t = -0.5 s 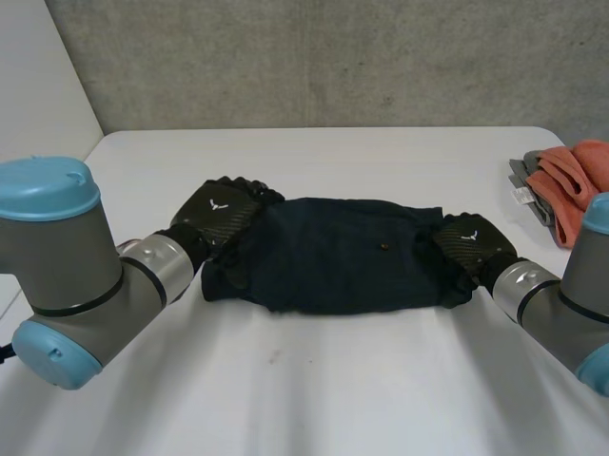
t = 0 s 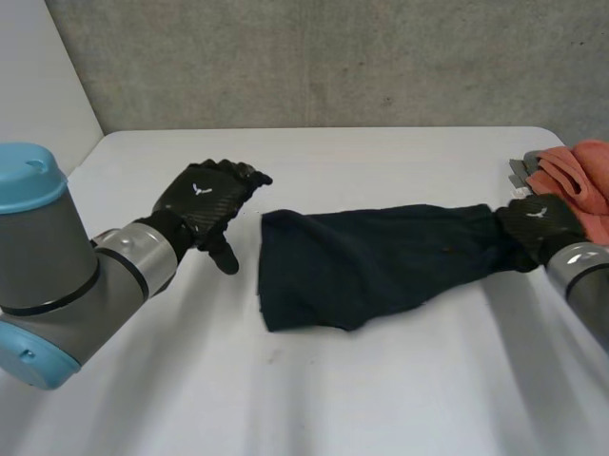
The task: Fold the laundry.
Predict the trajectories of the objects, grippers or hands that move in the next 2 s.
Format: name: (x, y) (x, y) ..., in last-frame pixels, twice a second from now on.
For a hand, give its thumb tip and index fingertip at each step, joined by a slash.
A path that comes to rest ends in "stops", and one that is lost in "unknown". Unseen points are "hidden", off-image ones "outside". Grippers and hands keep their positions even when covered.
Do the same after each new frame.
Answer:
dark navy garment: (379, 262) (325, 256) (327, 276) stops
left black-gloved robot hand: (231, 269)/(269, 181) (204, 229)/(226, 130) (271, 223)/(299, 127) (272, 226)/(305, 127) (272, 228)/(309, 127)
right black-gloved robot hand: (504, 244)/(493, 223) (267, 268)/(259, 255) (381, 235)/(361, 147) (390, 266)/(358, 181) (396, 284)/(356, 200)

